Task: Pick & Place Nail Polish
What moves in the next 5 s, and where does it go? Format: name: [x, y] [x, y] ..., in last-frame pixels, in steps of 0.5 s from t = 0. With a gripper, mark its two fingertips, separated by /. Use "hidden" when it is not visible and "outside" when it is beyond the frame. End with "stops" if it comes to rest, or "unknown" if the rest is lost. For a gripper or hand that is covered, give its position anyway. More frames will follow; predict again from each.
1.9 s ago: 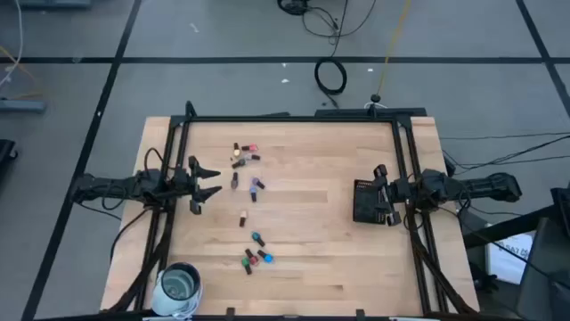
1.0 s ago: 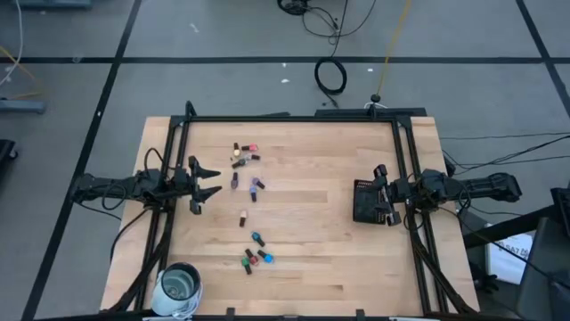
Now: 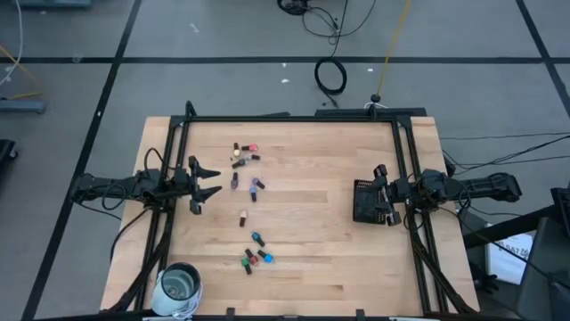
robot's left gripper: [222, 174]/[223, 187] [222, 174]/[223, 187] [222, 174]/[223, 187] [222, 174]/[223, 187] [222, 174]/[223, 187] [222, 174]/[223, 187] [222, 174]/[223, 187] [220, 156]/[225, 166] [230, 137]/[240, 141] [232, 140]/[243, 141] [229, 149]/[240, 150]

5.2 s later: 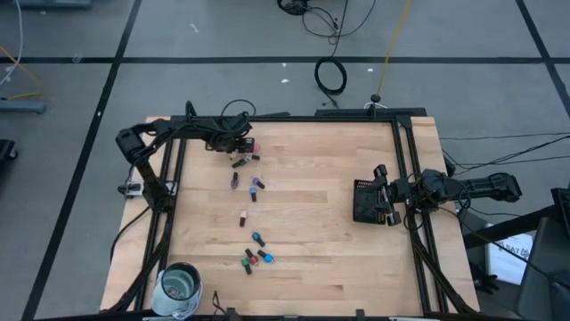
robot's left gripper: [229, 149]/[240, 149] [226, 151]/[236, 152] [230, 152]/[232, 152] [238, 139]/[240, 139] [280, 150]/[280, 152] [305, 177]/[304, 180] [309, 195]/[308, 197] [290, 206]/[288, 208] [270, 226]/[268, 227] [313, 196]/[312, 198] [315, 194]/[314, 196]
robot's right gripper: [361, 205]/[358, 193] [361, 205]/[358, 193] [361, 205]/[358, 193] [361, 205]/[358, 192] [361, 205]/[358, 193] [361, 204]/[358, 192] [361, 200]/[357, 189] [357, 202]/[354, 191] [354, 202]/[351, 192] [342, 196]/[342, 185] [316, 195]/[318, 178]

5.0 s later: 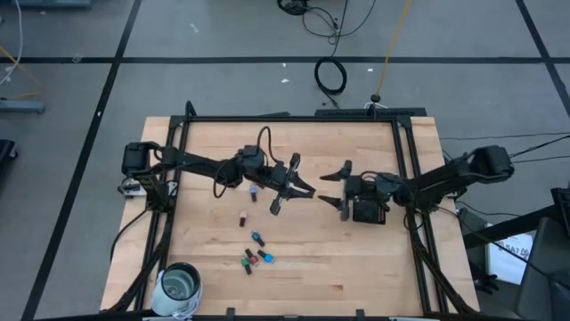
robot's left gripper: [315, 194]/[314, 196] [317, 187]/[317, 189] [317, 186]/[317, 188] [318, 184]/[317, 187] [317, 171]/[317, 187] [293, 157]/[294, 181] [285, 152]/[289, 173] [278, 151]/[285, 169] [277, 152]/[284, 171] [275, 155]/[283, 172] [248, 145]/[262, 157]
robot's right gripper: [316, 195]/[318, 178] [302, 195]/[304, 177] [302, 192]/[304, 179] [303, 191]/[303, 184] [303, 191]/[303, 185] [320, 188]/[321, 182] [352, 193]/[354, 189] [369, 200]/[372, 197] [368, 203]/[372, 198] [358, 205]/[364, 197] [346, 193]/[347, 183]

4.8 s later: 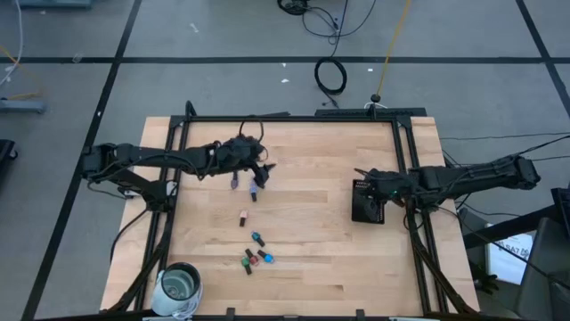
sage green nail polish bottle: hidden hidden hidden hidden hidden hidden hidden [267, 175] [281, 202] [287, 212] [289, 213]
robot's left gripper: [265, 147]/[275, 163] [230, 149]/[245, 160] [229, 160]/[241, 172] [230, 162]/[241, 174] [233, 166]/[239, 171] [235, 167]/[236, 168] [244, 165]/[246, 166] [267, 179]/[267, 181] [276, 208]/[276, 210] [286, 221]/[285, 223] [285, 217]/[285, 219]
robot's right gripper: [353, 202]/[357, 195] [340, 184]/[340, 171] [335, 185]/[336, 172] [335, 185]/[336, 172] [335, 186]/[336, 172] [335, 186]/[336, 173] [335, 186]/[336, 172] [331, 187]/[331, 174] [315, 198]/[315, 184] [298, 211]/[298, 194] [293, 223]/[290, 207]

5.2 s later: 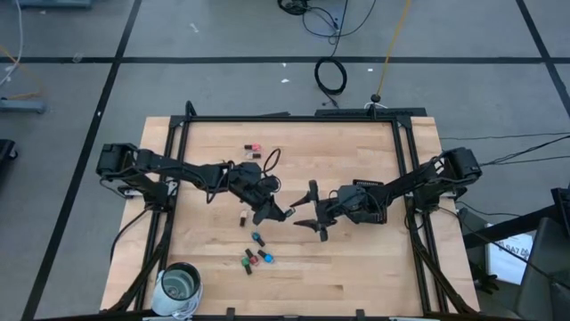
sage green nail polish bottle: [289, 213] [293, 222] [294, 222] [293, 222] [295, 221] [306, 210] [317, 199] [328, 190] [344, 195] [364, 233] [356, 218]
robot's left gripper: [285, 218]/[285, 219] [290, 226]/[290, 227] [288, 227]/[288, 228] [289, 225]/[289, 226] [289, 228]/[289, 229] [293, 225]/[292, 229] [297, 190]/[297, 201] [286, 170]/[287, 182] [270, 146]/[274, 156] stops
robot's right gripper: [292, 223]/[289, 208] [292, 224]/[289, 208] [294, 229]/[290, 216] [294, 229]/[291, 218] [293, 226]/[291, 220] [295, 230]/[293, 226] [304, 217]/[303, 213] [333, 189]/[334, 185] [340, 194]/[340, 190] [389, 245]/[385, 242] [369, 235]/[366, 231]

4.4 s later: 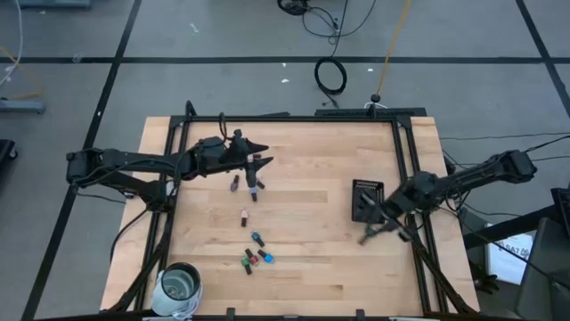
sage green nail polish bottle: [366, 236] [358, 221] [350, 206] [358, 197] [365, 200] [365, 202] [365, 205] stops
robot's left gripper: [270, 147]/[274, 157] [270, 147]/[274, 157] [270, 149]/[273, 158] [270, 149]/[273, 159] [270, 148]/[274, 157] [270, 147]/[274, 157] [270, 148]/[274, 157] [265, 142]/[270, 150] [239, 170]/[247, 175] [234, 175]/[242, 178] [231, 177]/[240, 180]
robot's right gripper: [373, 237]/[369, 234] [384, 243]/[380, 240] [349, 205]/[348, 201] [359, 197]/[359, 194] [365, 189]/[367, 186] [369, 194]/[372, 192] [360, 196]/[364, 188] [353, 191]/[354, 180] stops

